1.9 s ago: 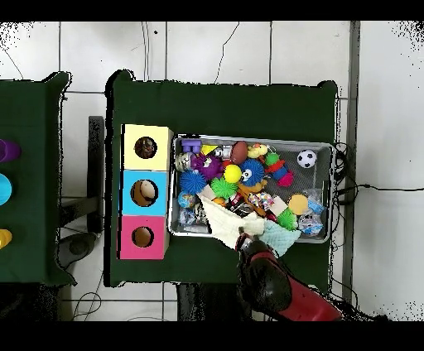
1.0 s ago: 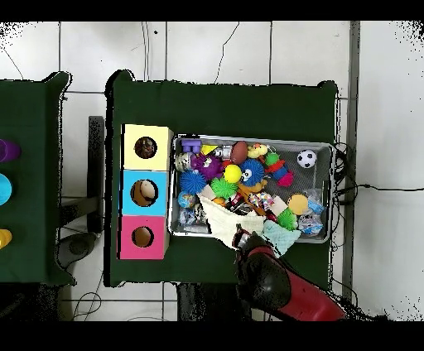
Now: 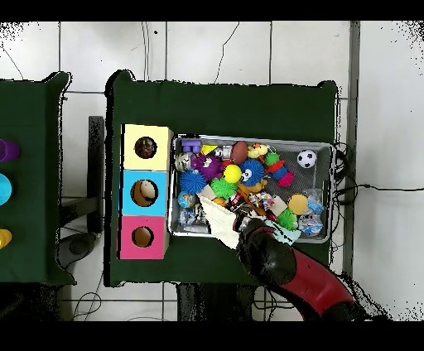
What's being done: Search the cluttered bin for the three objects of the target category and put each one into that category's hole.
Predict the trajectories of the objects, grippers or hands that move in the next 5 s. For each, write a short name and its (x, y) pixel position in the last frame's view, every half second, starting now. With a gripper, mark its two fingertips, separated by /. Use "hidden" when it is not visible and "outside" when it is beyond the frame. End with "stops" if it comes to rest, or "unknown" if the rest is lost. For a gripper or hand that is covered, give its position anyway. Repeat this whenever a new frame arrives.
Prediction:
gripper: (243, 214)/(255, 219) (241, 201)/(253, 206) (248, 187)/(261, 192) (260, 176)/(272, 182) (270, 179)/(280, 185) (271, 179)/(282, 185) (264, 180)/(275, 185) (254, 188)/(265, 193) (258, 194)/(268, 199) (259, 194)/(269, 199) (262, 195)/(262, 195)

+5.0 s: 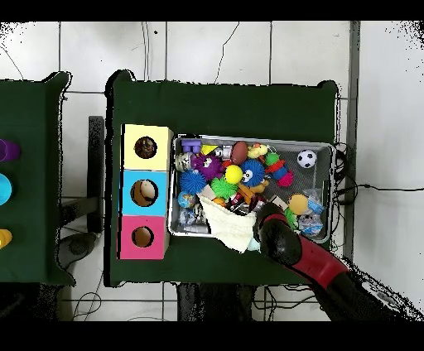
multicolored patterned packet: (261, 203) (260, 203) (256, 206) (242, 201) (224, 193) hidden hidden hidden hidden hidden hidden
gripper: (262, 195)/(262, 195) (261, 195)/(261, 195) (256, 198)/(256, 198) (245, 192)/(245, 192) (232, 185)/(232, 185) (216, 180)/(216, 180) (209, 174)/(209, 174) (218, 161)/(218, 161) (216, 154)/(216, 154) (199, 145)/(199, 145) (188, 140)/(188, 140)

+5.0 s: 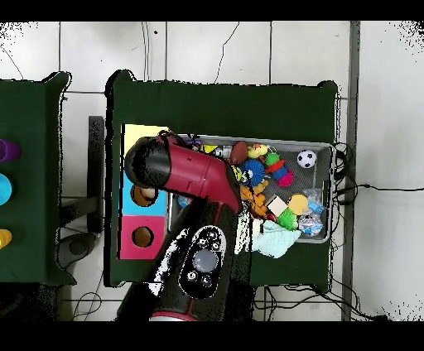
gripper: (187, 140)/(187, 140) (179, 139)/(179, 139) (163, 141)/(163, 141) (152, 143)/(152, 143) (156, 147)/(156, 147) (158, 148)/(158, 148) (153, 149)/(153, 149) (148, 146)/(148, 146) (148, 145)/(148, 145) (149, 142)/(149, 142) (151, 142)/(151, 142)

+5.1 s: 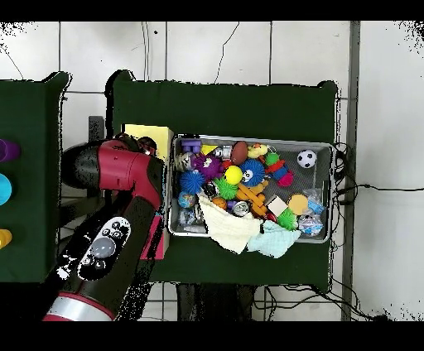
gripper: (151, 142)/(151, 142) (151, 142)/(151, 142) (153, 139)/(153, 139) (158, 137)/(158, 137) stops

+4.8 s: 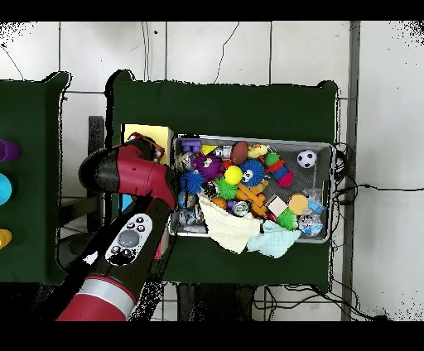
gripper: (159, 138)/(159, 138) (159, 138)/(159, 138) (160, 138)/(160, 138) (159, 137)/(159, 137) (157, 137)/(157, 137) (156, 138)/(156, 138) (152, 141)/(152, 141) (149, 140)/(149, 140) (147, 134)/(147, 134) (173, 140)/(173, 140) (197, 153)/(197, 153)

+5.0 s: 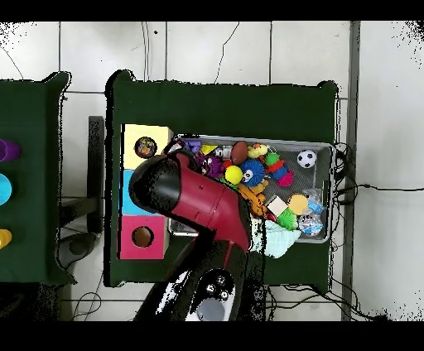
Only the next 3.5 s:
gripper: (196, 152)/(196, 152) (197, 159)/(197, 159) (204, 158)/(204, 158) (222, 164)/(222, 164) (243, 182)/(243, 182) (268, 199)/(268, 199) (267, 207)/(267, 207) (262, 206)/(262, 206)

